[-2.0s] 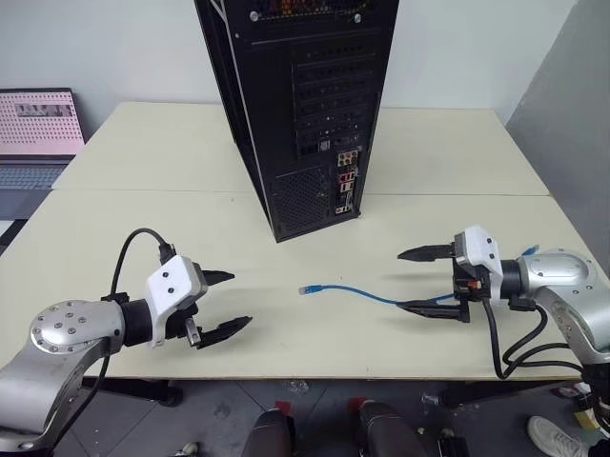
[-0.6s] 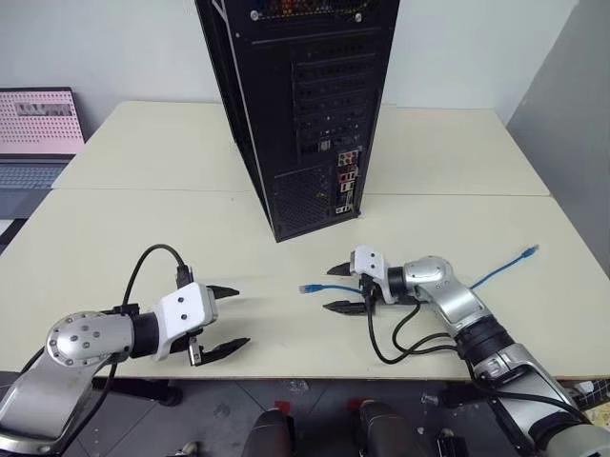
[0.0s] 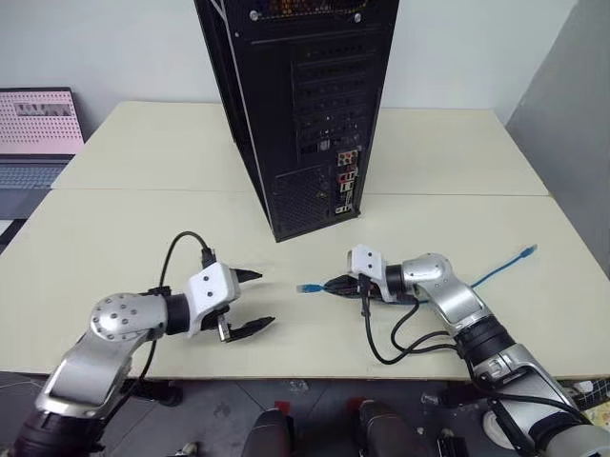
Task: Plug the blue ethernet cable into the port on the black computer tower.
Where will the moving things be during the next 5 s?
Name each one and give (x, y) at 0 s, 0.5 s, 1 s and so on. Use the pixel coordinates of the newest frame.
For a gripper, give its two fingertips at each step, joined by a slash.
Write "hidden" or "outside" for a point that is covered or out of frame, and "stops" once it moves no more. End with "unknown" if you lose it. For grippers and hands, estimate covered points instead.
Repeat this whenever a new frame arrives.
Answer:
left gripper: (263, 275)/(275, 318) (288, 268)/(298, 308) (293, 285)/(295, 302) (295, 290)/(295, 299) (304, 278)/(304, 288) (314, 265)/(313, 274) stops
right gripper: (323, 285)/(323, 289) (314, 288)/(315, 292) (313, 288)/(313, 293) (312, 289)/(313, 295) (335, 262)/(334, 294) (323, 260)/(314, 284) (318, 261)/(314, 274) (315, 264)/(315, 269) (320, 259)/(314, 275) (316, 263)/(316, 270) (316, 263)/(316, 269)

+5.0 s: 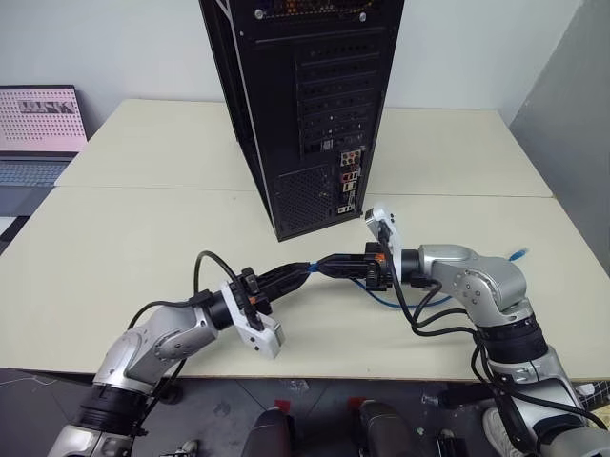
blue ethernet cable: (417, 305) (418, 304) (426, 292) (424, 283) (422, 279) (422, 278) (421, 277) (420, 277) (418, 276) (412, 275) (408, 274)
left gripper: (311, 264)/(310, 272) (284, 256)/(299, 287) (267, 209)/(292, 245) (270, 194)/(300, 226) (277, 193)/(311, 220) (277, 193)/(310, 220) stops
right gripper: (316, 263)/(316, 269) (328, 244)/(328, 249) (357, 205)/(356, 210) (363, 189)/(359, 194) (362, 185)/(358, 190) (362, 184)/(358, 189) (362, 183)/(358, 188) (359, 184)/(355, 188) (357, 183)/(353, 188) (351, 184)/(347, 188) (347, 184)/(343, 189)

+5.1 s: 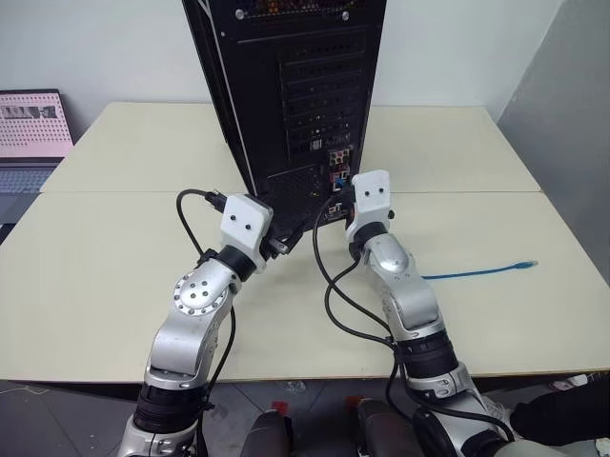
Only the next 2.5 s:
left gripper: (273, 192)/(306, 222) (273, 192)/(306, 222) (273, 192)/(306, 222) (270, 193)/(302, 223) (265, 193)/(294, 225) (260, 193)/(287, 227)
right gripper: (346, 184)/(342, 189) (340, 185)/(336, 189) (335, 185)/(331, 189) (342, 182)/(333, 194) (357, 177)/(338, 201) (372, 172)/(343, 208)

